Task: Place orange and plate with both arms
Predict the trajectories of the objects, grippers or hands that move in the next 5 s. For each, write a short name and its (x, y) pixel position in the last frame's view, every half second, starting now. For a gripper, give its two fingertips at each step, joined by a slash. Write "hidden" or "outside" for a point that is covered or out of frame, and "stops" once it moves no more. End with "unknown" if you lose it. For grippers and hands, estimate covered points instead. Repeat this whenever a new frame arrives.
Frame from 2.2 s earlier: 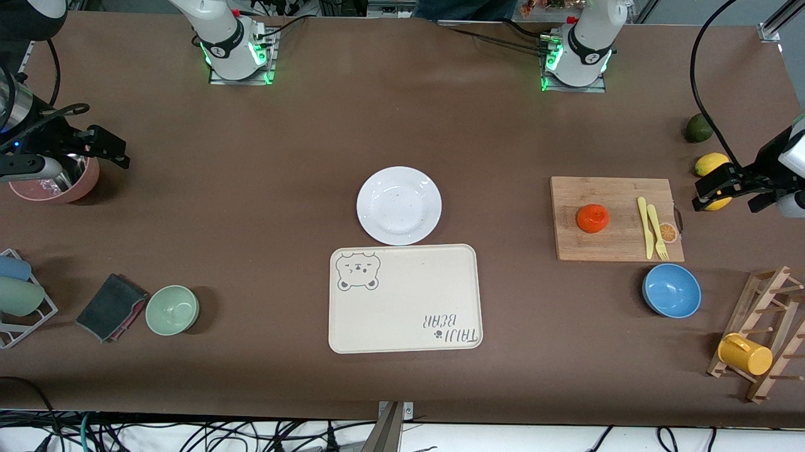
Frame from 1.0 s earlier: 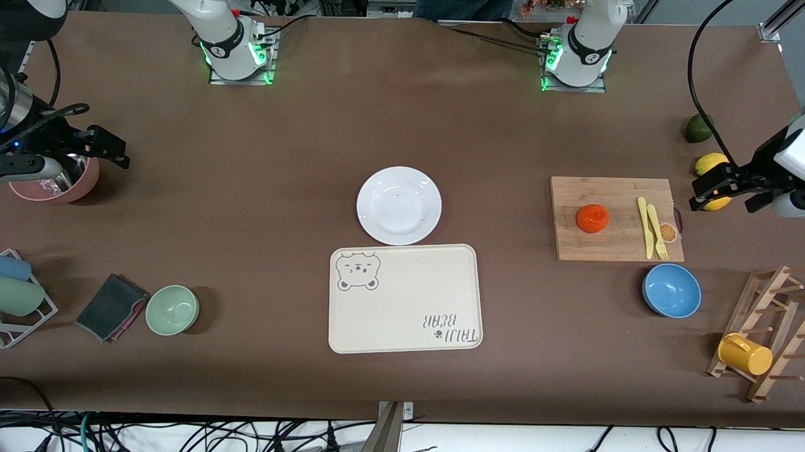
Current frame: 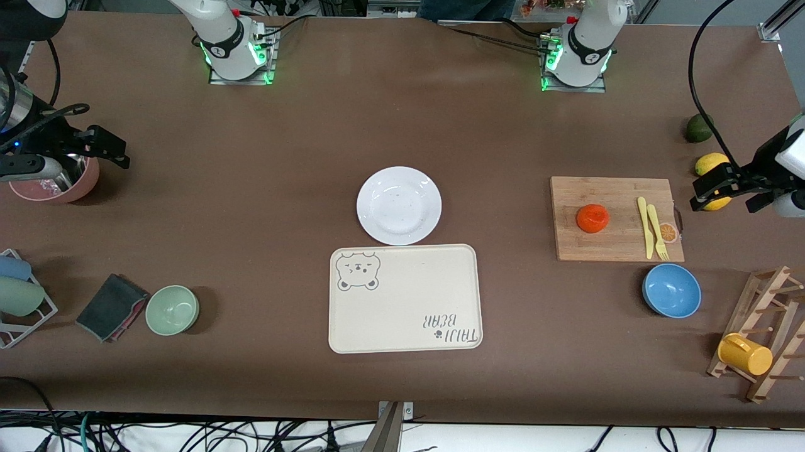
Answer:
orange: (592, 218) (592, 218) (592, 218) (592, 218) (592, 218) (592, 218) (592, 218) (592, 218) (585, 219) (558, 221) hidden
robot's left gripper: (694, 206)/(746, 207) (694, 206)/(746, 207) (693, 206)/(745, 207) (677, 213)/(726, 216) (621, 232)/(662, 235) (590, 227)/(625, 229) (579, 213)/(611, 216) (577, 209)/(608, 212) (578, 212)/(601, 214) (548, 213)/(571, 213) (466, 187)/(490, 183)

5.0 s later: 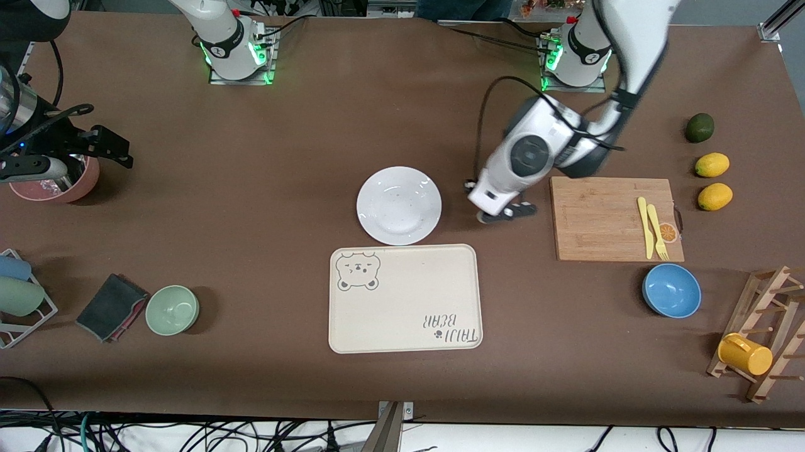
robot's left gripper: (474, 190)/(498, 187) (397, 176)/(419, 169) (377, 185)/(398, 177) (370, 190)/(399, 179) (389, 196)/(421, 184) (467, 207)/(505, 203) (558, 228)/(597, 226) (619, 231)/(662, 228) (650, 223)/(695, 218) (663, 204)/(709, 199) (679, 168)/(729, 164)
robot's right gripper: (81, 167)/(128, 164) (83, 168)/(130, 164) (83, 168)/(130, 165) (82, 167)/(129, 164) (82, 167)/(129, 164) (85, 161)/(132, 158) (156, 180)/(197, 172) (267, 214)/(298, 211) (333, 221)/(358, 222) (352, 220)/(370, 217) (359, 217)/(372, 212)

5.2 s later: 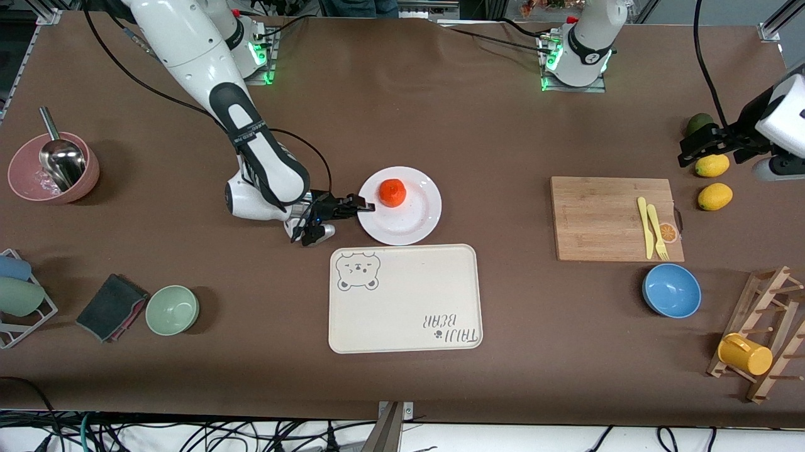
orange: (391, 192) (390, 198) (391, 208) (399, 230) (408, 253) (415, 271) stops
white plate: (399, 206) (399, 212) (401, 222) (408, 245) (415, 268) (421, 288) stops
robot's left gripper: (682, 162)/(733, 158) (703, 167)/(756, 165) (708, 167)/(762, 166) (713, 170)/(768, 168) stops
robot's right gripper: (366, 211)/(373, 207) (370, 206)/(371, 206) (370, 225)/(371, 225) (382, 271)/(383, 271) (391, 279)/(393, 279) (359, 294)/(380, 285) (283, 294)/(316, 276) (150, 248)/(197, 235) (81, 206)/(131, 199) (59, 172)/(110, 164) (71, 162)/(121, 157)

